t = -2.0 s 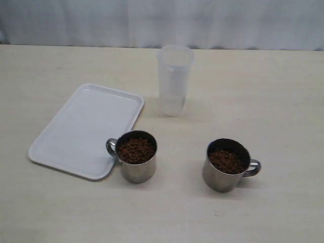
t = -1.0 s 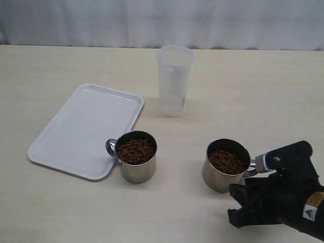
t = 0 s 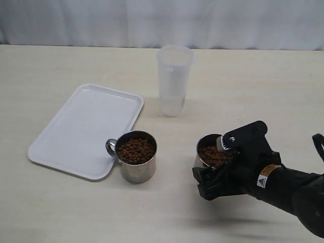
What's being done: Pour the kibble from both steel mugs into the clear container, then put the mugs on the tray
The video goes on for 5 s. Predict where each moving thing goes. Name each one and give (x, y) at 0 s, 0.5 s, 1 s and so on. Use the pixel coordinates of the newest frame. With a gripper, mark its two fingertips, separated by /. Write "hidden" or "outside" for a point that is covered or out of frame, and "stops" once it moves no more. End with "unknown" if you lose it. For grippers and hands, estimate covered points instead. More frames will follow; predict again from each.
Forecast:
steel mug: (216, 159) (230, 150) (249, 139) (252, 124) (242, 115) (240, 112) (239, 109) (243, 101) (251, 89) (234, 86) (221, 91)
robot's right gripper: (199, 171)/(227, 158) (214, 157)/(243, 149) (238, 141)/(265, 139) (236, 126)/(263, 124) (227, 114)/(252, 111) (225, 115)/(253, 110) (219, 111)/(246, 105) (218, 112)/(245, 105) (226, 102)/(252, 97) (206, 92)/(234, 80) (205, 102)/(232, 87)

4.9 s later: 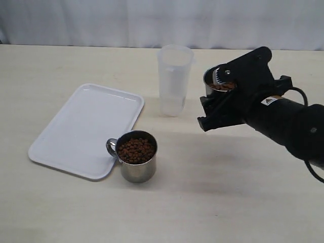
steel mug: (222, 91) (220, 90) (236, 102) (248, 79) (254, 59) (219, 35) (209, 30) (204, 28) (202, 26) (201, 24) (200, 22)
robot's right gripper: (206, 100)/(234, 85) (199, 99)/(227, 85) (215, 110)/(239, 98) (223, 93)/(249, 80) (234, 65)/(263, 52) (205, 47)/(229, 24) (198, 40)/(218, 13) (199, 39)/(215, 10) (199, 38)/(208, 7) (199, 39)/(205, 8) (200, 39)/(204, 7)

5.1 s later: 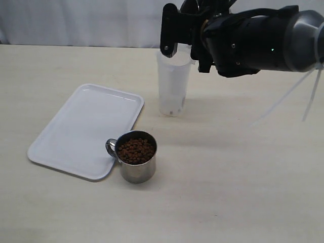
steel mug: (199, 21) (197, 21) (196, 21) (195, 21) (195, 21) (193, 18) (191, 18) (193, 17) (189, 18) (188, 19) (186, 19)
robot's right gripper: (199, 36)/(203, 4) (194, 37)/(195, 5) (196, 37)/(193, 5) (198, 36)/(192, 6) (199, 35)/(190, 6) (198, 28)/outside (197, 25)/outside (200, 24)/outside (197, 23)/outside (196, 21)/(171, 4) (194, 21)/(169, 6)

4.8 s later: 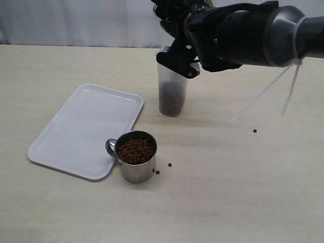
steel mug: (187, 19) (184, 19) (190, 21) (208, 34) (232, 53) (234, 88) (224, 124) (223, 124) (222, 123) (220, 120) (220, 119)
robot's right gripper: (196, 20)/(171, 5) (194, 20)/(168, 5) (198, 23)/(172, 10) (208, 11)/outside (223, 53)/(238, 18) (217, 115)/(226, 87) (208, 139)/(214, 118) (206, 134)/(215, 116) (205, 135)/(215, 114) (219, 114)/(229, 95) (241, 88)/(244, 83)

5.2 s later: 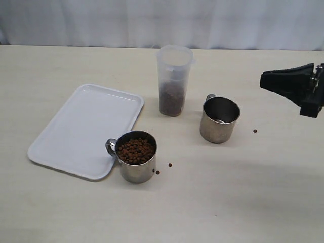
robot's left gripper: outside outside outside outside outside outside outside outside outside outside (16, 144)/(16, 144)
robot's right gripper: (259, 79)/(260, 78) outside outside (323, 131)/outside outside outside outside outside stops

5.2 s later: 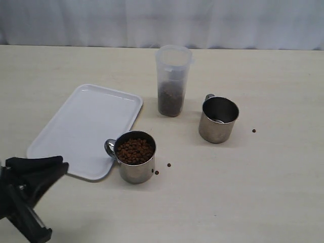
steel mug: (135, 156) (135, 156) (135, 156) (135, 156) (137, 148) (136, 144) (136, 141) (136, 139) (133, 133) (117, 103) (99, 55)
robot's left gripper: (62, 162)/(66, 166) (105, 172)/(120, 204) (112, 156)/(126, 184) (117, 148)/(130, 176) (131, 133)/(142, 160) (126, 128)/(135, 155) (129, 131)/(136, 158) (141, 130)/(147, 156) (141, 129)/(146, 152) (116, 99)/(127, 121) (97, 39)/(116, 63)

